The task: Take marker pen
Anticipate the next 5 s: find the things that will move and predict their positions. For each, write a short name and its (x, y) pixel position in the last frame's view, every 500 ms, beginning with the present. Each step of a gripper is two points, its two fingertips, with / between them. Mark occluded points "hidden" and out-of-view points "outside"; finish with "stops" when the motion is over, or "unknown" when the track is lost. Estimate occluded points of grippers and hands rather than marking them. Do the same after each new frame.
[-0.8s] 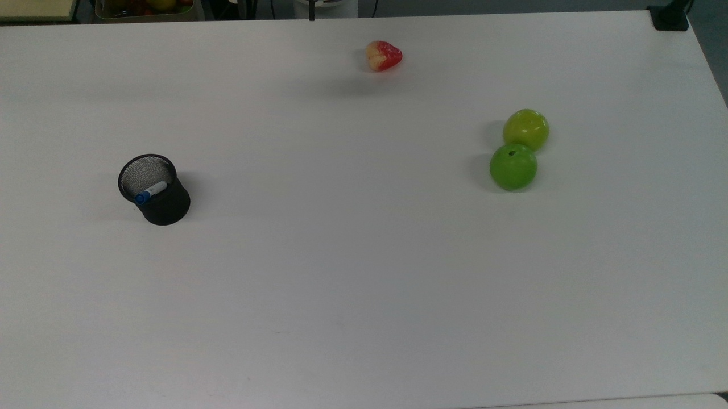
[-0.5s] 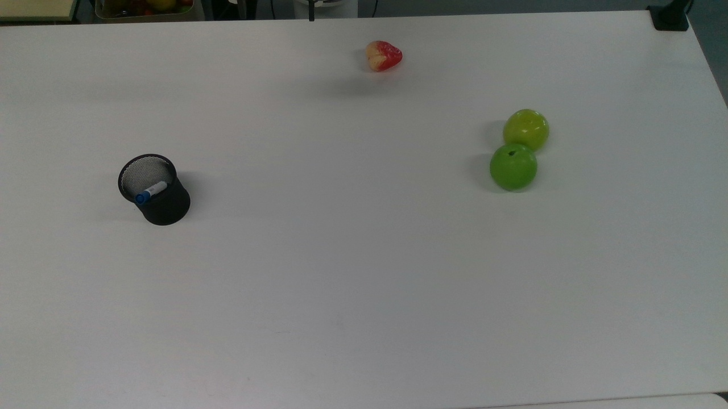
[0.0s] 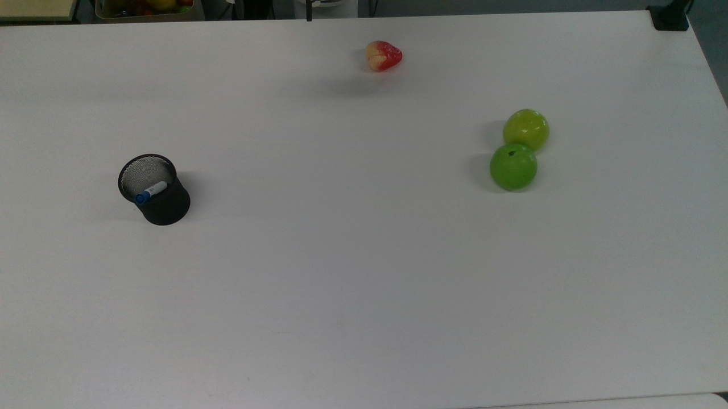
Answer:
blue and white marker pen: (156, 190) (156, 190) (156, 190) (156, 190) (156, 190) (156, 190) (156, 190) (155, 190) (153, 191) (152, 191) (141, 182)
gripper: (245, 14)/(307, 16) (222, 17)/(284, 20) (152, 49)/(216, 56) (115, 99)/(178, 108) (110, 153)/(172, 163) (113, 185)/(172, 194) (119, 197)/(158, 203) (126, 199)/(148, 203) (130, 200)/(146, 203) (132, 201)/(144, 203) (127, 198)/(138, 200)

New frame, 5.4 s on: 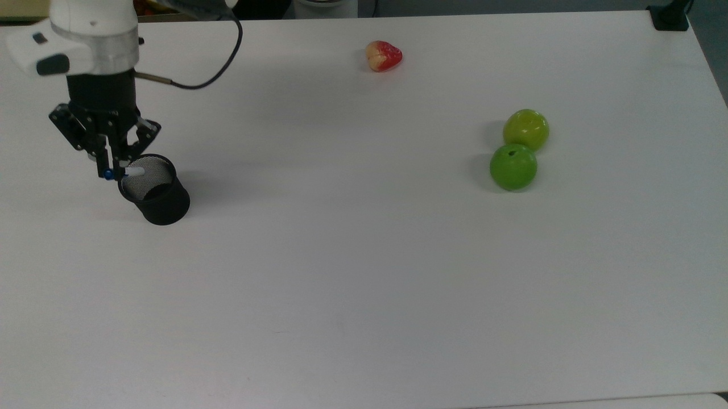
blue and white marker pen: (127, 172) (116, 138) (194, 129) (259, 103) (306, 101) (322, 117) (326, 128) (314, 138) (278, 154) (247, 155) (224, 155)
gripper: (107, 178)/(119, 180) (84, 132)/(98, 135) (177, 133)/(189, 135) (260, 120)/(271, 120) (307, 124)/(317, 123) (321, 147)/(331, 146) (324, 155)/(333, 155) (319, 156)/(338, 155) (303, 154)/(354, 152) (293, 132)/(348, 131) (242, 39)/(304, 44)

